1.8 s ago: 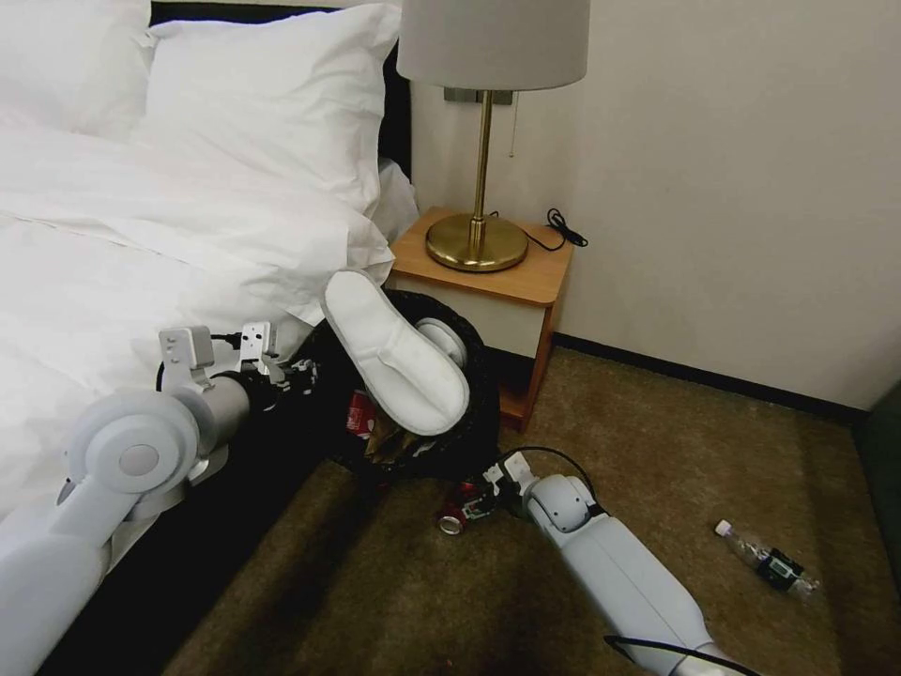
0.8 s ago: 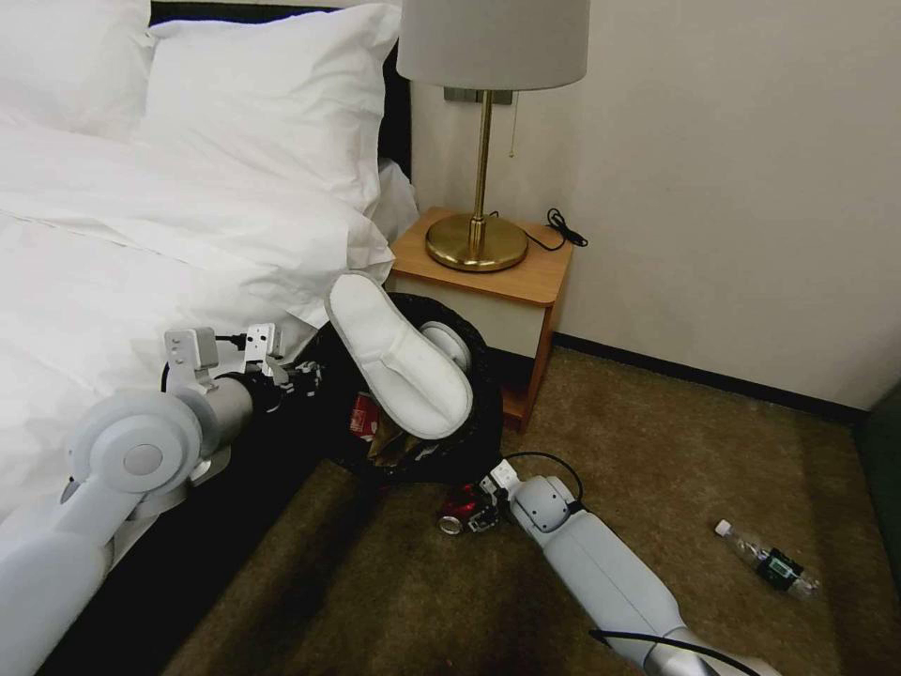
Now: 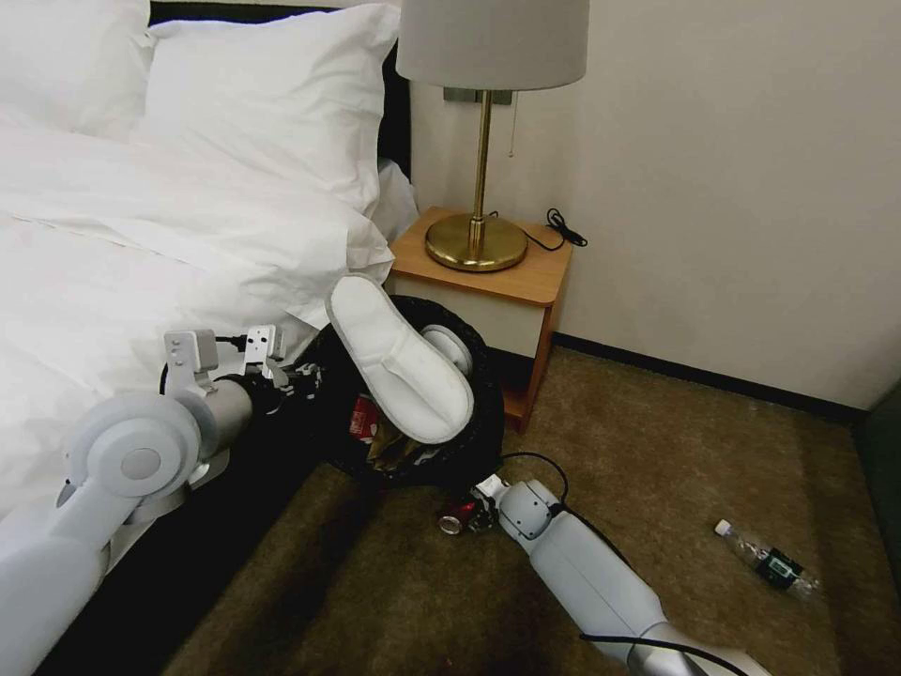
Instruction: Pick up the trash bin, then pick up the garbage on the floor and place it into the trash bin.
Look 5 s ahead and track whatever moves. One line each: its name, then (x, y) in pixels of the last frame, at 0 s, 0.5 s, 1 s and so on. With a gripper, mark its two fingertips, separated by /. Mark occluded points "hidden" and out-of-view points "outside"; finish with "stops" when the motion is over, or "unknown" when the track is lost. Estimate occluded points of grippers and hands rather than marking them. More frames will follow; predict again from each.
trash bin with black liner: (407, 392) (408, 390) (405, 381) (403, 371) (400, 362) (381, 318) (377, 298) stops
crushed red can: (462, 510) (448, 500) (440, 494) (433, 488) (425, 482) stops
long white slipper: (398, 359) (400, 359) (397, 350) (393, 340) (390, 331) (369, 289) (360, 272) stops
robot's left gripper: (329, 366)/(331, 366) (330, 365)/(332, 365) (332, 366)/(333, 366) (331, 367)/(333, 367) (323, 335)/(324, 335) (307, 298)/(308, 298) (302, 280)/(303, 279) stops
robot's right gripper: (494, 489)/(471, 519) (489, 476)/(454, 501) (482, 467)/(443, 484) (461, 467)/(419, 476) (460, 475)/(418, 484) (443, 489)/(399, 487) (466, 498)/(423, 495) (455, 486)/(414, 479) (449, 484)/(409, 477) (445, 487)/(404, 490) (435, 482)/(395, 488)

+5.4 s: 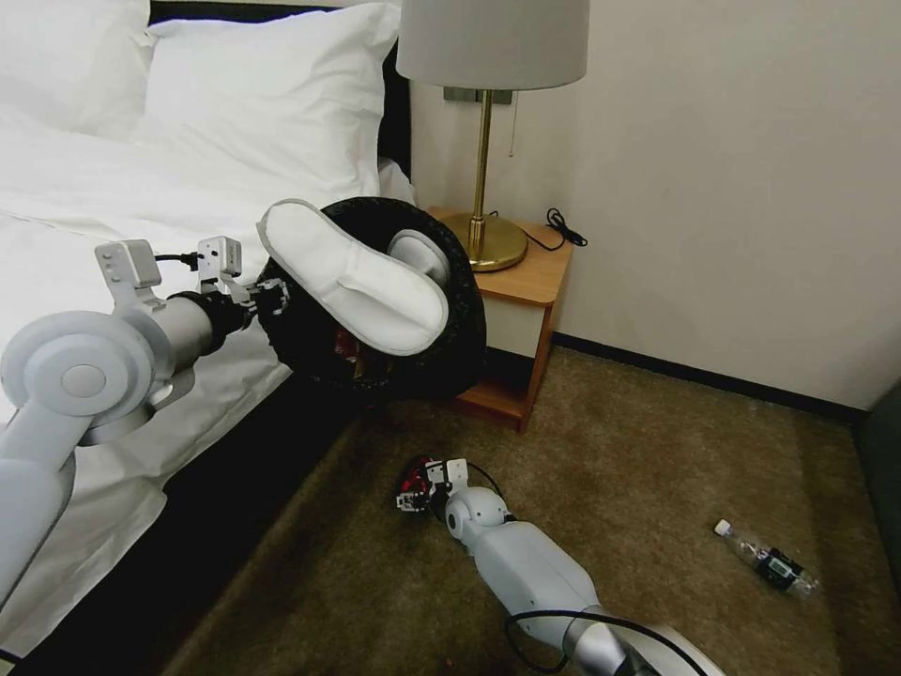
trash bin with black liner: (373, 300) (371, 299) (369, 298) (366, 294) (366, 291) stops
crushed red can: (415, 480) (415, 477) (415, 474) (414, 474) (420, 476) (423, 479) (430, 479) (438, 477) stops
long white slipper: (355, 277) (353, 277) (350, 276) (347, 274) (346, 271) (347, 269) (348, 268) (348, 267) (346, 265) stops
robot's left gripper: (300, 283)/(301, 283) (297, 281)/(298, 280) (296, 281)/(297, 281) (291, 277)/(292, 277) (292, 273)/(293, 273) (293, 271)/(294, 271) (293, 270)/(294, 270) (293, 270)/(294, 270) (291, 267)/(292, 267) (284, 262)/(286, 262) (283, 269)/(285, 269)
robot's right gripper: (438, 489)/(397, 495) (428, 495)/(405, 500) (423, 497)/(411, 499) (415, 483)/(396, 489) (432, 461)/(396, 482) (434, 462)/(402, 483) (438, 466)/(407, 487) (433, 476)/(420, 485) (428, 481)/(428, 481) (421, 469)/(421, 470) (416, 456)/(413, 458)

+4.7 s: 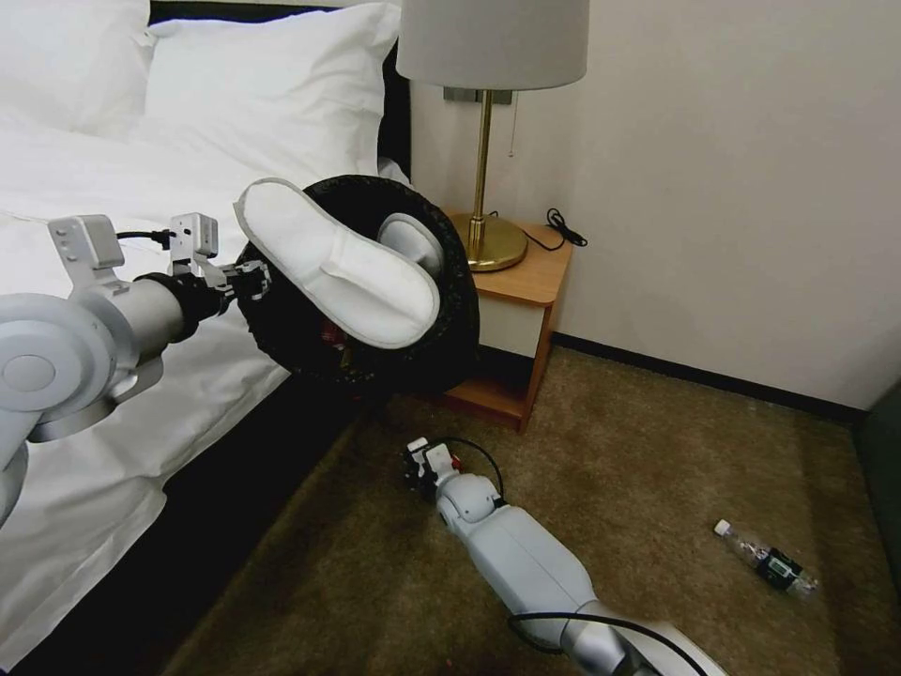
trash bin with black liner: (360, 283) (363, 290) (366, 297) (369, 304) (369, 307) (367, 305) (367, 303) (366, 301) (363, 299) (363, 297) (356, 306)
crushed red can: (443, 476) (444, 477) (444, 479) (445, 480) (445, 480) (444, 480) (437, 477) (418, 469) (421, 465) (446, 449) (500, 432)
long white slipper: (338, 263) (341, 271) (344, 278) (346, 286) (346, 287) (345, 286) (345, 284) (343, 283) (341, 280) (339, 280) (335, 286)
robot's left gripper: (283, 265)/(284, 265) (280, 269)/(282, 269) (288, 279)/(289, 278) (292, 282)/(294, 282) (292, 283)/(294, 283) (291, 281)/(292, 281) (291, 279)/(293, 279) (289, 278)/(291, 278) (286, 275)/(287, 275) (286, 277)/(287, 277) (281, 282)/(282, 282)
robot's right gripper: (404, 459)/(404, 459) (426, 460)/(417, 467) (444, 469)/(420, 498) (450, 479)/(426, 518) (451, 478)/(427, 515) (450, 482)/(427, 514) (446, 483)/(432, 503) (437, 487)/(436, 488) (441, 480)/(441, 480) (465, 467)/(465, 467) (529, 456)/(529, 456)

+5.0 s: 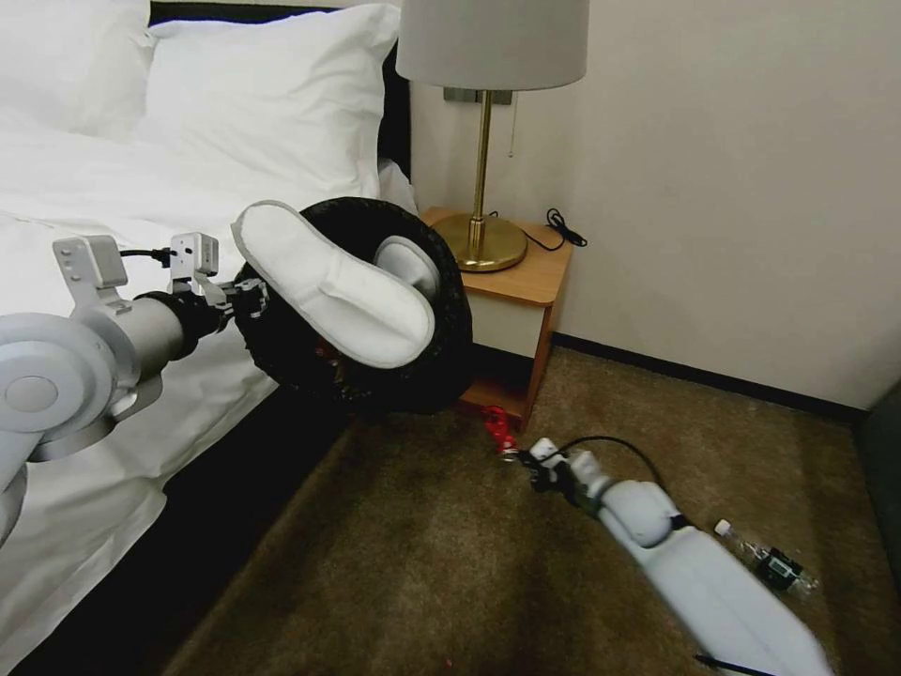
trash bin with black liner: (356, 306) (361, 325) (373, 347) (406, 382) (430, 405) (473, 387) (502, 375) (507, 379) (504, 373) (502, 366) (489, 370)
crushed red can: (500, 432) (533, 409) (566, 359) (577, 279) (545, 291) (534, 329) (519, 344) (491, 353) (492, 359) (504, 346) (482, 349)
long white slipper: (335, 286) (340, 304) (352, 326) (384, 359) (412, 381) (459, 364) (480, 353) (472, 358) (475, 367) (475, 358) (464, 357)
robot's left gripper: (281, 282)/(282, 282) (281, 305)/(283, 305) (288, 320)/(289, 320) (328, 356)/(329, 356) (355, 374)/(356, 374) (415, 355)/(416, 355) (439, 342)/(440, 342) (442, 343)/(443, 343) (439, 340)/(440, 340) (434, 339)/(435, 339) (424, 345)/(425, 345)
robot's right gripper: (529, 456)/(529, 456) (556, 441)/(556, 442) (605, 398)/(605, 399) (614, 298)/(614, 298) (566, 331)/(566, 331) (567, 363)/(567, 364) (559, 373)/(559, 373) (522, 382)/(522, 382) (521, 394)/(521, 394) (536, 363)/(520, 372) (564, 323)/(520, 343)

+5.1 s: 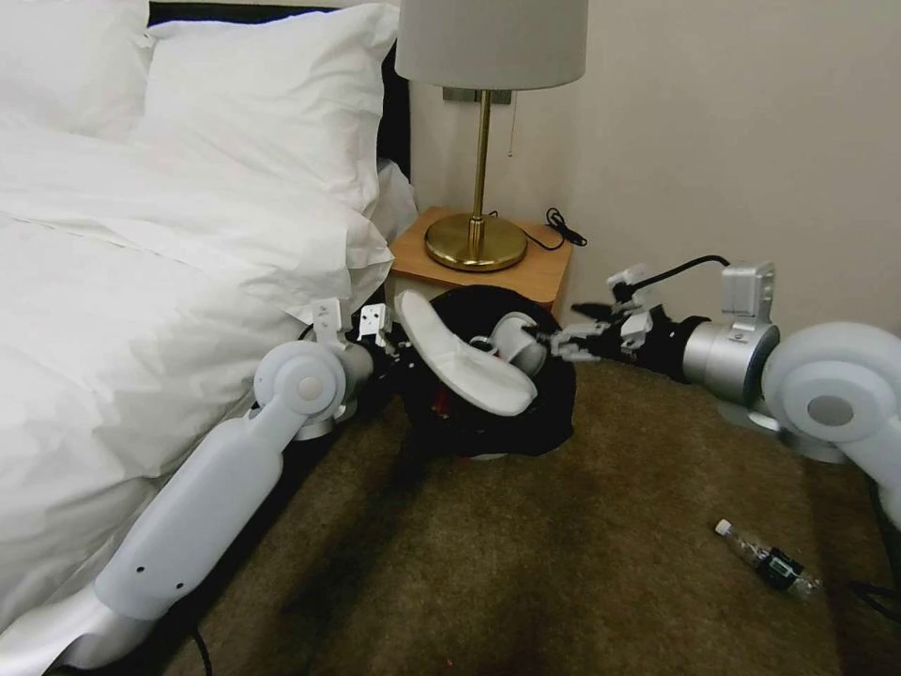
trash bin with black liner: (486, 372) (445, 379) (440, 382) (439, 388) (440, 390) (440, 387) (428, 368) stops
crushed red can: (476, 351) (441, 359) (437, 365) (436, 370) (438, 370) (436, 368) (424, 351) stops
clear plastic bottle: (769, 562) (769, 562) hidden (746, 545) (682, 504) (599, 466) (581, 459) (581, 466) (587, 487) (590, 498) (592, 505)
long white slipper: (462, 358) (422, 366) (420, 372) (420, 377) (421, 377) (419, 375) (407, 355) (407, 355) (408, 361) stops
robot's left gripper: (416, 350)/(417, 350) (377, 355)/(378, 355) (371, 358)/(372, 358) (372, 362)/(373, 362) (374, 363)/(375, 363) (374, 362)/(376, 362) (359, 343)/(360, 343) stops
robot's right gripper: (579, 303)/(528, 323) (625, 308)/(568, 315) (659, 358)/(598, 363) (705, 377)/(638, 378) (719, 380)/(651, 379) (747, 407)/(676, 405) (764, 444)/(689, 440) (759, 454)/(685, 447) (746, 463)/(673, 456) (729, 462)/(662, 468) (698, 449)/(652, 472)

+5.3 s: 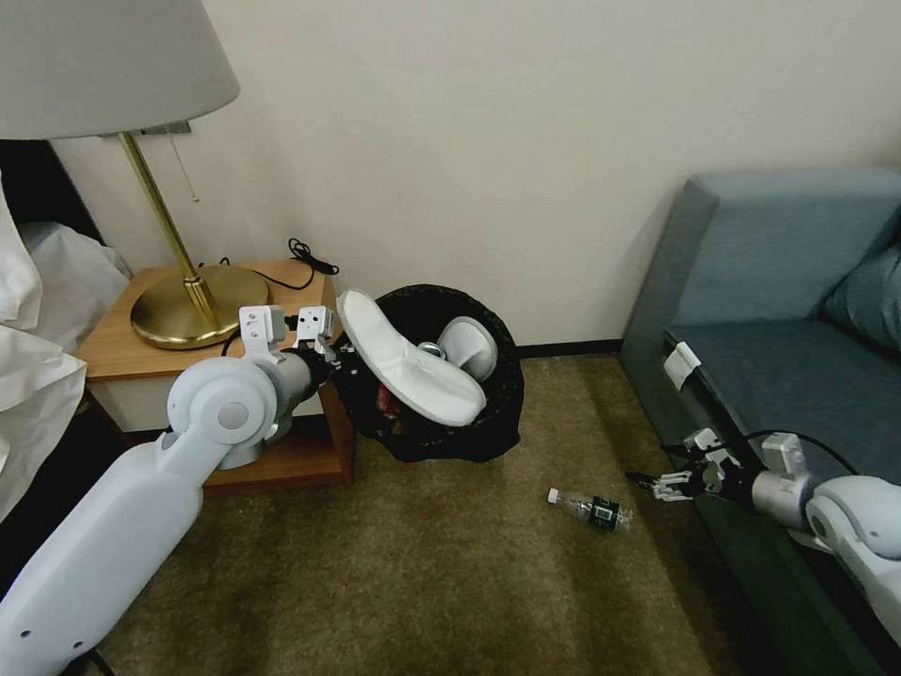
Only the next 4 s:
trash bin with black liner: (429, 372) (438, 372) (447, 372) (449, 372) (449, 369) (449, 372) (449, 363) stops
crushed red can: (425, 355) (435, 355) (446, 355) (448, 355) (448, 352) (448, 355) (448, 346) stops
clear plastic bottle: (593, 510) (593, 510) (593, 510) (593, 510) (591, 511) (588, 517) (586, 518) (588, 520) (612, 472)
long white slipper: (410, 362) (419, 361) (428, 361) (429, 361) (429, 358) (429, 361) (428, 352) stops
robot's left gripper: (362, 347)/(364, 347) (380, 347)/(381, 347) (385, 347)/(386, 347) (384, 347)/(385, 347) (383, 345)/(384, 345) (384, 348)/(385, 348) (384, 339)/(385, 339) stops
robot's right gripper: (664, 450)/(629, 476) (669, 482)/(644, 512) (631, 490)/(614, 524) (615, 479)/(604, 519) (598, 489)/(593, 530) (599, 501)/(594, 534) (587, 503)/(581, 531) (588, 513)/(585, 526) (608, 472)/(604, 477)

